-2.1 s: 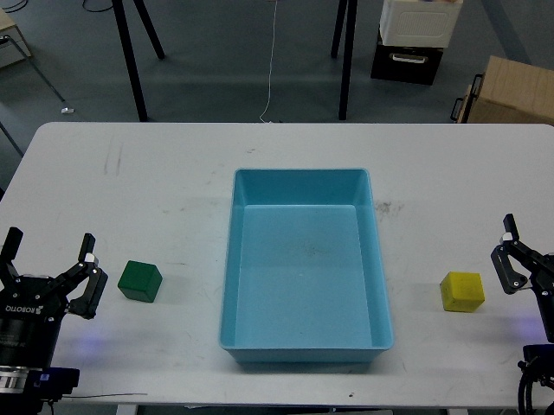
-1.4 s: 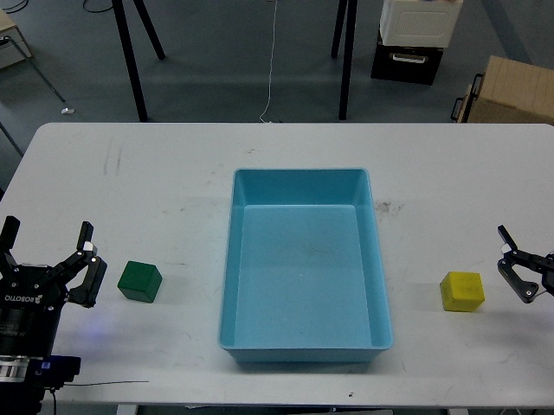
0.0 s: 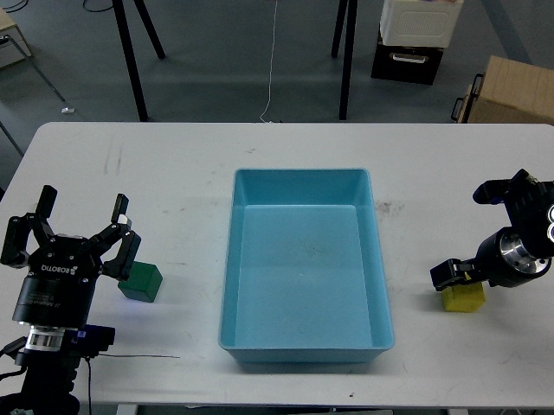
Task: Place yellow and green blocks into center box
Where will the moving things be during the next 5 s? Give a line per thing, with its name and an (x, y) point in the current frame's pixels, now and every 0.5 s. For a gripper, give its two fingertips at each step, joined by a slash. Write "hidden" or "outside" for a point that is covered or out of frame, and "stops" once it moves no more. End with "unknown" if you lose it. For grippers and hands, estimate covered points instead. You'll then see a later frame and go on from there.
yellow block: (462, 291) (461, 292) (383, 240) (298, 258) (298, 275) stops
robot's left gripper: (60, 185)/(127, 196) (62, 187)/(128, 197) (63, 189)/(129, 199) (63, 189)/(129, 199) (64, 187)/(130, 197) (66, 179)/(132, 191) (71, 174)/(137, 186) (73, 176)/(138, 188) (75, 172)/(140, 184) (76, 166)/(141, 178) (59, 162)/(126, 173)
robot's right gripper: (435, 288)/(484, 286) (449, 298)/(449, 298) (386, 207)/(386, 207) (283, 272)/(306, 263) (264, 254)/(312, 241) (257, 40)/(286, 96) outside outside outside/(527, 54) outside/(534, 71) outside/(519, 201)

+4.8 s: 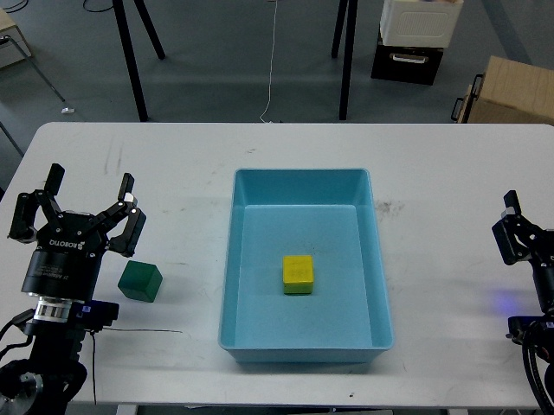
green block: (140, 281) (140, 281) (140, 281) (140, 281) (140, 281) (140, 281) (140, 281) (140, 280) (229, 170) (323, 191) (318, 239)
robot's left gripper: (69, 164)/(134, 176) (30, 140)/(99, 152) (31, 33)/(101, 93) (209, 85)/(200, 145) (188, 243)/(138, 231) (165, 260)/(119, 243) (157, 269)/(112, 253) (142, 271)/(137, 269) (195, 177)/(195, 177) (337, 194)/(337, 193) (321, 230)/(305, 219)
robot's right gripper: outside/(522, 183) outside/(527, 209) outside/(533, 212) outside/(522, 205) outside/(528, 219) outside/(520, 223) outside/(520, 224) outside/(519, 231) outside/(524, 240) outside/(526, 243) outside/(531, 245)

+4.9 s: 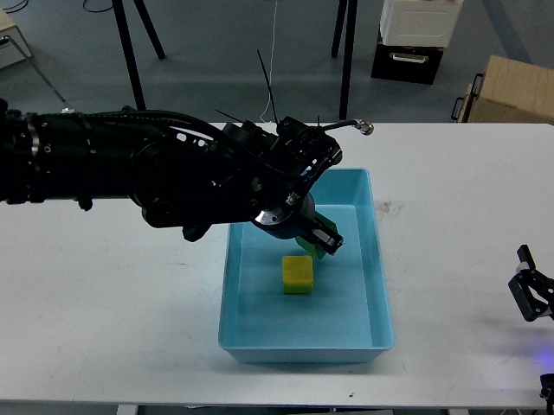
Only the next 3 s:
green block: (317, 235) (321, 258) (337, 277) (343, 284) stops
robot's left gripper: (320, 229)/(310, 222) (334, 258)/(306, 237) (320, 233)/(277, 208) outside/(275, 8) outside/(69, 7) outside/(54, 174) (46, 261)/(113, 270)
robot's right gripper: outside/(531, 245) outside/(531, 247) outside/(532, 251) outside/(533, 236) outside/(537, 226) outside/(547, 215) outside/(538, 229)

